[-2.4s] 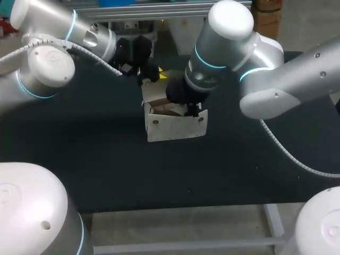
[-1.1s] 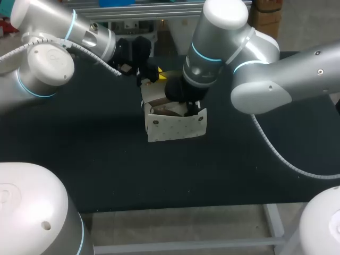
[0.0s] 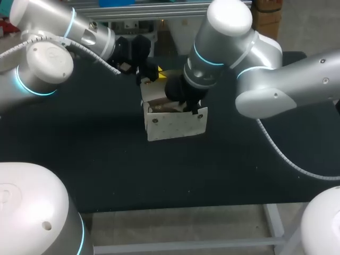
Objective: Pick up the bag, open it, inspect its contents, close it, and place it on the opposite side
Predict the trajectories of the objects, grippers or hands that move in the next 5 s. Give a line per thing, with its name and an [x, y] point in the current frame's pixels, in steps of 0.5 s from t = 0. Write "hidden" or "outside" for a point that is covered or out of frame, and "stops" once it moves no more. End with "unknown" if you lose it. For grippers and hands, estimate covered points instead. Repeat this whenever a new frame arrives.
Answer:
robot's left gripper: [161, 75] [163, 75] [166, 71] [166, 76] [165, 76] [164, 81] [165, 85] [168, 84] stops
robot's right gripper: [183, 105] [185, 97] [193, 89] [202, 100] [203, 110] [200, 120] [197, 130] [196, 131] [193, 128] [193, 126] [194, 125]

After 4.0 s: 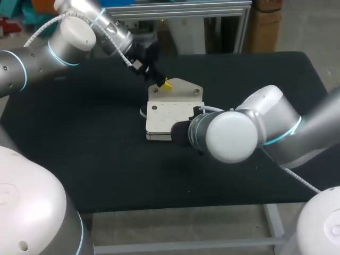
cream flap handbag: [175, 112] [176, 111] [176, 111] [176, 112] [176, 114] [177, 116] [177, 121] stops
robot's left gripper: [168, 84] [168, 85] [169, 85] [167, 86] [166, 89] [170, 96] [170, 109] [168, 107] [164, 102] [168, 107] [171, 113]

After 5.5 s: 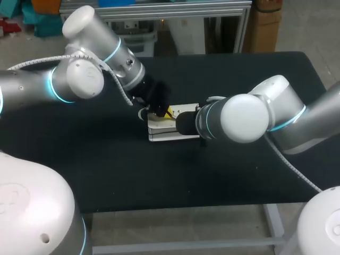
robot's left gripper: [168, 114] [162, 104] [157, 99] [156, 95] [155, 95] [154, 94] [153, 94] [147, 93] [145, 90] [150, 85] [145, 87]
robot's right gripper: [195, 123] [195, 122] [195, 122] [195, 122] [194, 118] [193, 114] [197, 113] [210, 109] [226, 98] [224, 94] [224, 98]

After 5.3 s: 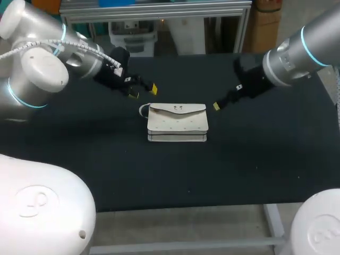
robot's left gripper: [144, 91] [144, 91] [146, 87] [145, 93] [146, 97] [147, 98] [148, 100] [147, 101] [148, 103] stops
robot's right gripper: [228, 101] [231, 102] [230, 103] [229, 103] [229, 103] [224, 108] [221, 109] [218, 106] [213, 105] [212, 108] [208, 109]

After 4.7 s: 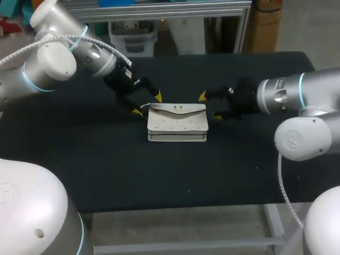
robot's left gripper: [149, 104] [149, 105] [151, 105] [152, 107] [152, 107] [152, 107] [151, 107] [152, 108] stops
robot's right gripper: [210, 107] [207, 107] [208, 108] [204, 110] [202, 111] [203, 112] [204, 108] [203, 108] [205, 111] [205, 111] [208, 108]

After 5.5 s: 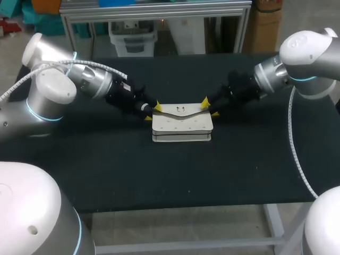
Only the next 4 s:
robot's right gripper: [209, 110] [206, 112] [207, 112] [208, 109] [207, 109] [205, 109] [206, 107] [211, 103] [218, 100]

